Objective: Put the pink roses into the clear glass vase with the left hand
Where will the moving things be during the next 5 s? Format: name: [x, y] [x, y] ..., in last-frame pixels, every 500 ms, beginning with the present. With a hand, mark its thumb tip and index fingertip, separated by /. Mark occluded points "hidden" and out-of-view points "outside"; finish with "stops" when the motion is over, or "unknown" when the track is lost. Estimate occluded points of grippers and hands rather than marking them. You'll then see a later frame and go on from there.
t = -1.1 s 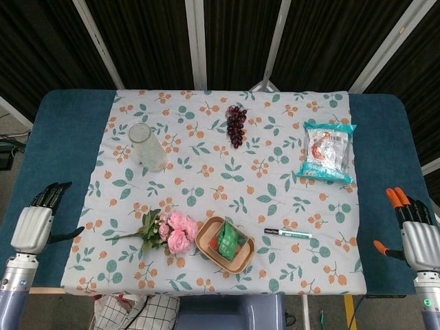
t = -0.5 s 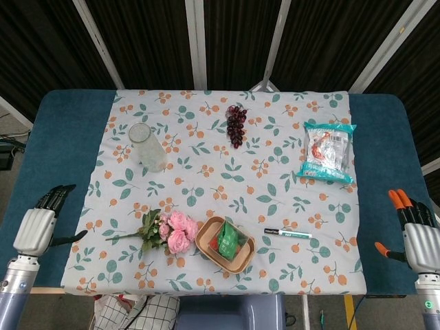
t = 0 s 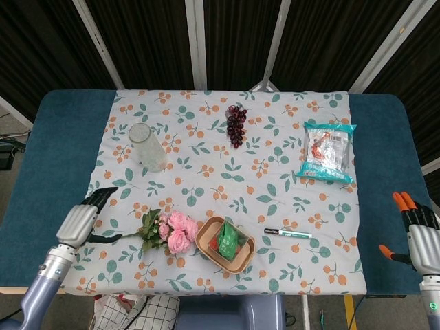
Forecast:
pink rose bouquet: [164, 232] [164, 232] [164, 232] [164, 234] [167, 225] [176, 201] [175, 145] [155, 95] [153, 88] [148, 93] [145, 103]
left robot hand: [121, 236]/[117, 188] [158, 247]/[162, 200] [169, 251]/[177, 205] [168, 249]/[174, 212] [166, 237]/[170, 205] [167, 212]/[172, 179] [162, 161]/[168, 119] [141, 118]/[142, 74] [140, 111]/[139, 70] [135, 116]/[134, 74] [133, 124]/[130, 78]
right robot hand: [380, 246]/[395, 194] [382, 245]/[399, 193] [384, 243]/[403, 191] [384, 242]/[404, 190] [383, 242]/[403, 190] [383, 241]/[403, 190] [386, 240]/[407, 190] [392, 239]/[414, 190] stops

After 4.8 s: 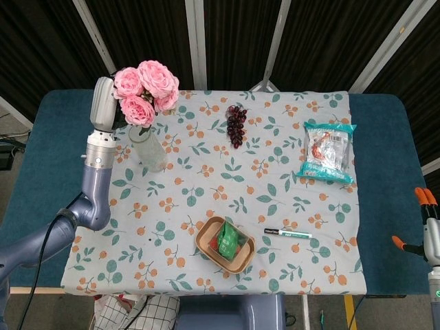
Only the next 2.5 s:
pink rose bouquet: [145, 97] [143, 111] [137, 120] [126, 124] [123, 130] [122, 132]
left robot hand: [133, 119]/[131, 76] [131, 131]/[129, 83] [123, 139]/[125, 91] [105, 138]/[107, 86] [82, 163]/[80, 113] [58, 204]/[49, 154]
right robot hand: [393, 237]/[417, 188] [392, 237]/[416, 188] [393, 237]/[417, 188] [391, 237]/[414, 188] [386, 237]/[407, 188] [382, 239]/[400, 188]

